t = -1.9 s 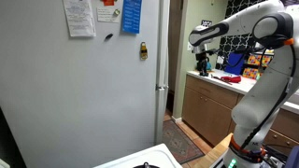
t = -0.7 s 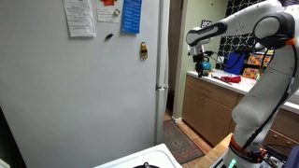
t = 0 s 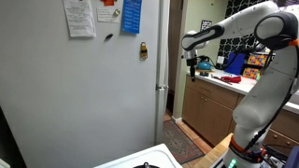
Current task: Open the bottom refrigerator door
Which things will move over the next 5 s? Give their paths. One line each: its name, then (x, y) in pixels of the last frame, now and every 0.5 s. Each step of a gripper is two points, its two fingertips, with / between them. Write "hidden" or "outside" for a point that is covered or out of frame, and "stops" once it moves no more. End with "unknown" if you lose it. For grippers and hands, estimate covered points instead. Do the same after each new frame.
gripper: (194, 79)/(194, 81) (193, 79)/(193, 81) (179, 79)/(182, 81) (176, 85)/(181, 86) (176, 85)/(181, 87) (176, 85)/(181, 87) (176, 85)/(181, 87) (171, 88)/(177, 90) (167, 92)/(175, 94) (164, 93)/(172, 95) (162, 95)/(169, 97)

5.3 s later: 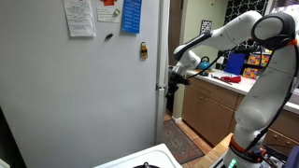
white lower refrigerator door: (160, 117) (160, 117) (162, 117) (165, 117) (168, 117) (172, 117) stops
gripper: (163, 97)/(167, 98) (163, 97)/(166, 98) (164, 97)/(167, 98) (168, 95)/(171, 97) (178, 93)/(184, 97) (182, 91)/(189, 96) (192, 88)/(200, 93) (199, 83)/(207, 87) (203, 71)/(208, 75) (203, 66)/(207, 71) (204, 65)/(207, 69)

